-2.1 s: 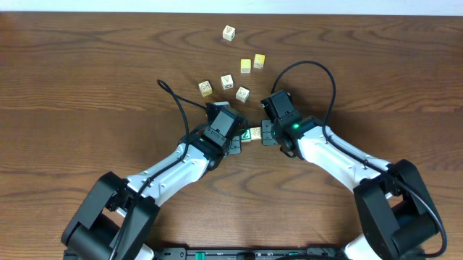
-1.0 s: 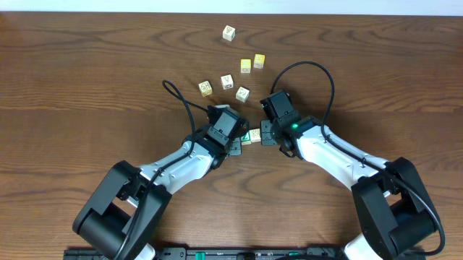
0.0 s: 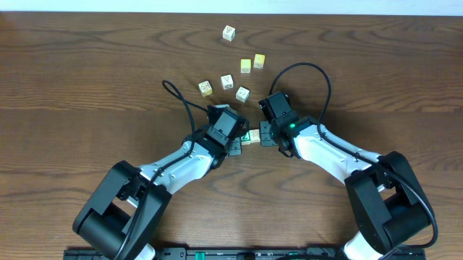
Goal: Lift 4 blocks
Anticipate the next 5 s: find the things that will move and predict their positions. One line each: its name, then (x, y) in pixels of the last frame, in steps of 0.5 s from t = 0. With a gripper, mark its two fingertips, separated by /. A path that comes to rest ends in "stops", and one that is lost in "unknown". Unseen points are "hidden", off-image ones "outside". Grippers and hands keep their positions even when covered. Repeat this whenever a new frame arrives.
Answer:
robot's left gripper: (239, 132)/(240, 132) (239, 132)/(240, 132) (240, 132)/(241, 132) (240, 133)/(241, 133) (239, 135)/(240, 135) (240, 137)/(241, 137) (240, 139)/(241, 139) (239, 141)/(240, 141) (237, 141)/(238, 141) (238, 139)/(239, 139) (217, 128)/(218, 128)
robot's right gripper: (269, 132)/(269, 132) (270, 131)/(270, 131) (271, 133)/(271, 133) (271, 134)/(271, 134) (271, 134)/(271, 134) (273, 137)/(273, 137) (275, 140)/(275, 140) (276, 140)/(276, 140) (275, 142)/(275, 142) (286, 139)/(286, 139) (302, 135)/(302, 135)

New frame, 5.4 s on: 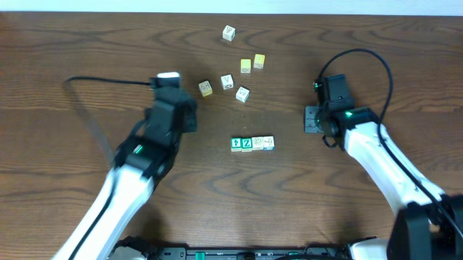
robot's left gripper: (183, 89)/(184, 89) (86, 128)/(98, 127) (48, 168)/(82, 164) (36, 173)/(80, 164) (36, 173)/(80, 164) (48, 175)/(92, 168) (29, 150)/(70, 135) (86, 137)/(121, 131) (105, 144)/(137, 141) stops
robot's right gripper: (318, 116)/(319, 116) (322, 96)/(341, 96) (317, 84)/(357, 86) (317, 85)/(357, 88) (318, 91)/(357, 93) stops

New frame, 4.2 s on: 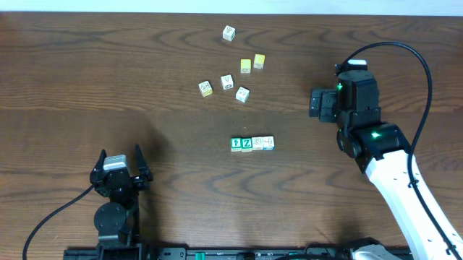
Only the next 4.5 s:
robot's right gripper: (318, 91)/(357, 93) (318, 91)/(357, 93) (318, 99)/(358, 101) (394, 92)/(447, 100) (346, 138)/(391, 135) (332, 148)/(372, 145) stops

